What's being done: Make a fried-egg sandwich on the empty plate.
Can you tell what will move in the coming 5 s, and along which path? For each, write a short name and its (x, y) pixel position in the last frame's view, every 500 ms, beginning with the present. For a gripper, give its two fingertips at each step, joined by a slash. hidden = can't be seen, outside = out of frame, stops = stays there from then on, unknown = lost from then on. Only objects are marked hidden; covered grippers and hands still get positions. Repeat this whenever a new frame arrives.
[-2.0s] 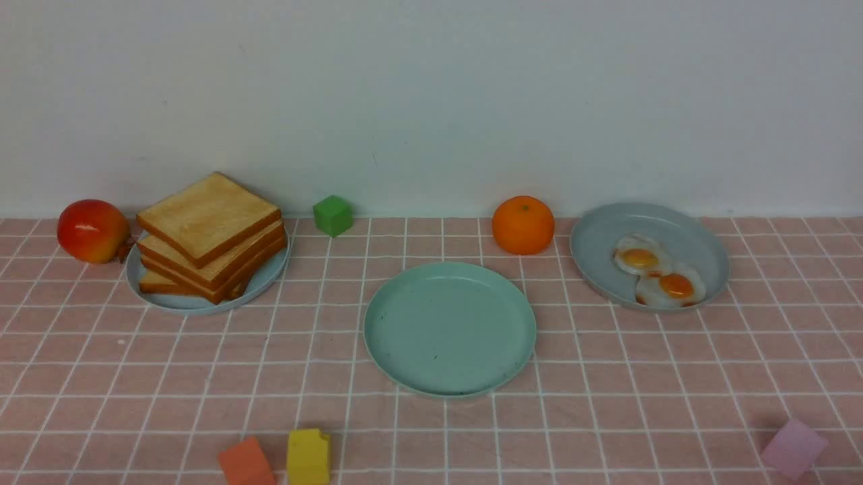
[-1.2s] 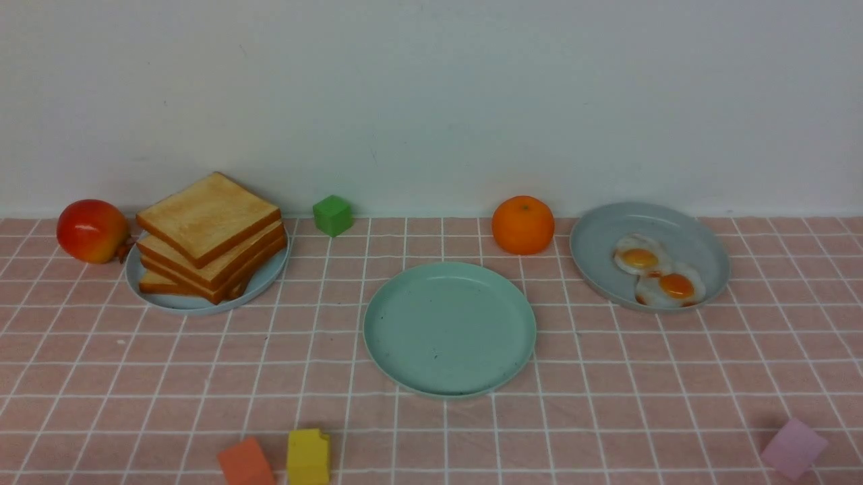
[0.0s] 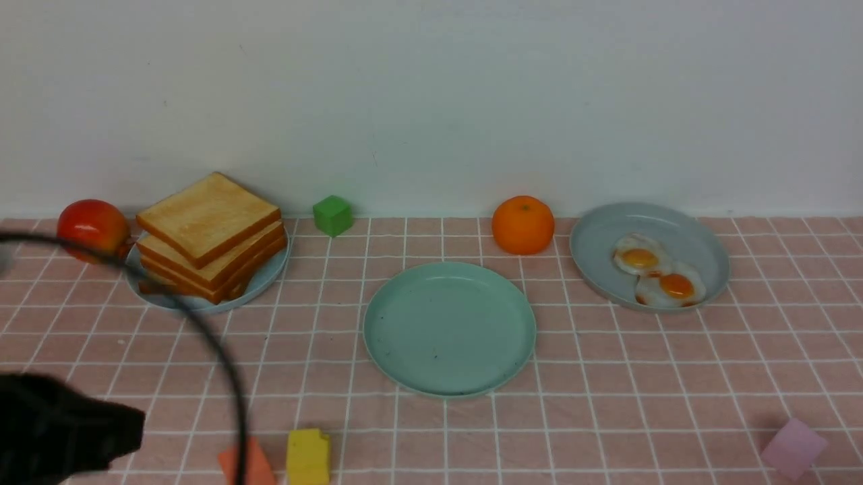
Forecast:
toast slice: (209, 217) (209, 217) (209, 217) (209, 217) (209, 217) (209, 217) (209, 218) (211, 218) (247, 183) (466, 302) (452, 299)
robot's left gripper: (127, 429)/(127, 429) (219, 334)/(219, 334) (248, 257)/(248, 257) (258, 256)/(258, 256) (213, 228)/(213, 228) (201, 217)/(230, 230) (205, 236)/(236, 253) (225, 242)/(226, 242) (262, 181)/(262, 181) (474, 320)/(474, 321) (458, 316)/(459, 318)

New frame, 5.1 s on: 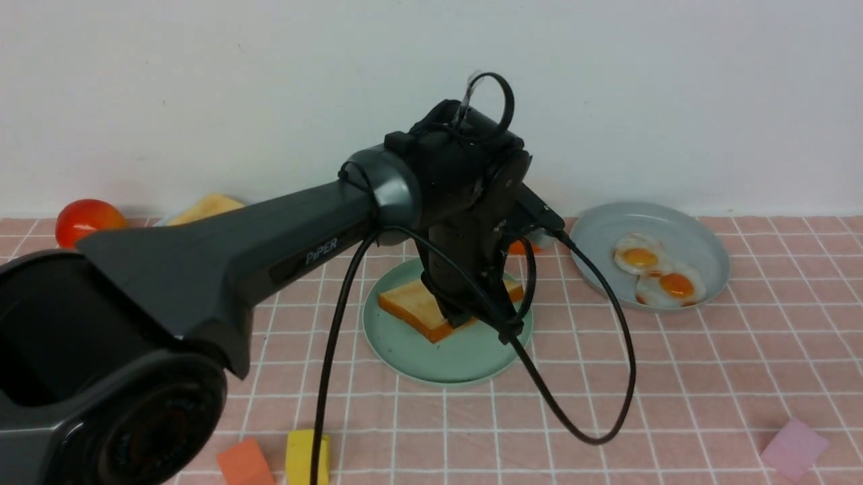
toast slice: (450, 299) (453, 321) stops
fried egg: (641, 256) (641, 256) (641, 256) (641, 256) (641, 256) (641, 256) (644, 252) (653, 241) (643, 221) (503, 257) hidden
robot's left gripper: (457, 315)/(460, 319) (444, 289)/(479, 317) (407, 139)/(407, 139) (132, 373)/(132, 373) (130, 359)/(130, 359) (162, 362)/(162, 362) (162, 362)/(162, 362) (162, 362)/(162, 362) (154, 365)/(154, 365) (149, 379)/(149, 379) (148, 381)/(149, 382)
robot's right gripper: outside outside (759, 295)/(769, 292) (683, 274)/(698, 259) (656, 287)/(664, 255) (655, 288)/(659, 259) (649, 275)/(651, 263) (660, 256)/(662, 248) (680, 220)/(683, 213) (485, 279)/(487, 270) (456, 315)/(457, 306)

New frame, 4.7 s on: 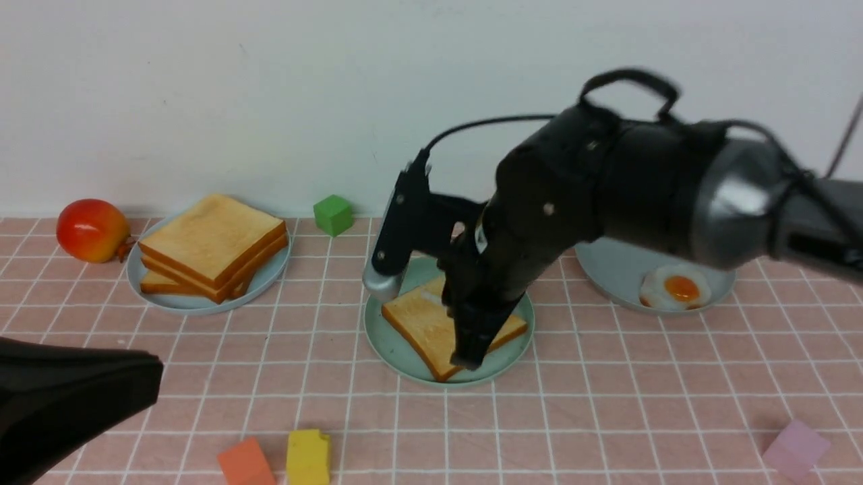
toast slice: (213, 240) (213, 240) (213, 240) (213, 240) (213, 240) (213, 240) (213, 240) (213, 240) (212, 240) (209, 239) (213, 200)
robot's left gripper: (149, 378)/(149, 379) (145, 391)/(146, 393) (143, 393)/(145, 395) (143, 393)/(146, 396) (190, 425)/(194, 428) (240, 315)/(240, 315) (223, 246)/(236, 249) (213, 243)/(246, 256) (224, 238)/(256, 251) (229, 246)/(251, 255) (234, 215)/(235, 216)
robot's right gripper: (458, 310)/(460, 301) (469, 293)/(471, 284) (460, 308)/(462, 299) (451, 327)/(458, 301) (508, 259)/(549, 218) (797, 380)/(798, 380) outside outside outside outside outside

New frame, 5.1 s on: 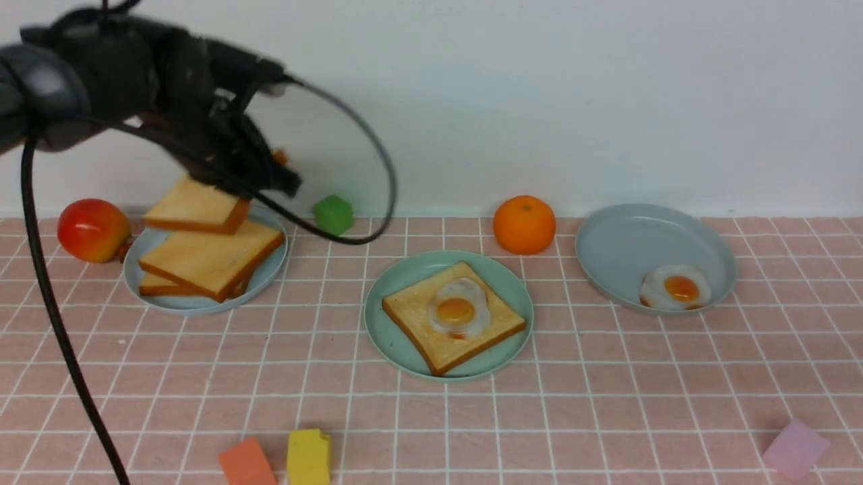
toast slice: (214, 190) (417, 276) (440, 294) (443, 300) stops
robot's left gripper: (251, 192)/(252, 193) (455, 289)/(456, 290) (471, 312)/(472, 313) (471, 322)/(482, 334) (472, 289)/(498, 315) (380, 168)/(380, 168) (189, 413)/(189, 413) (186, 432)/(187, 432) stops

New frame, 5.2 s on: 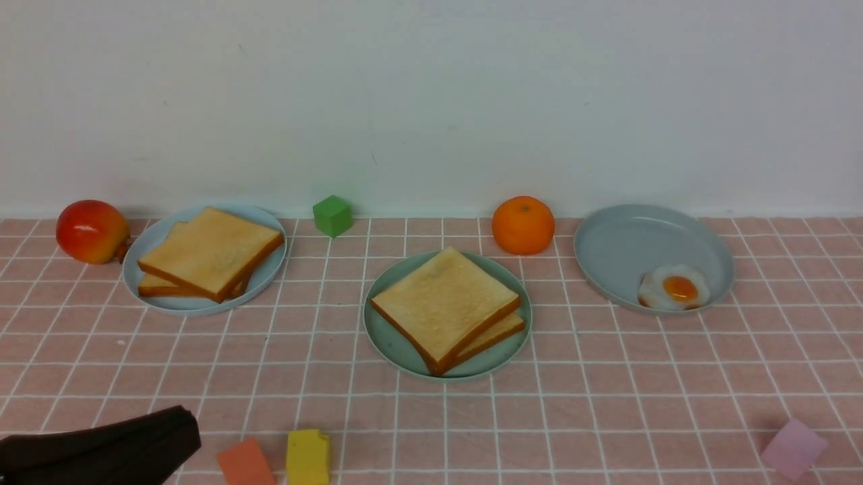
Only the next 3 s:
robot's left gripper: (189, 432)/(191, 434) (188, 431)/(192, 435) (188, 430)/(192, 435) (15, 437)/(16, 437) outside stops

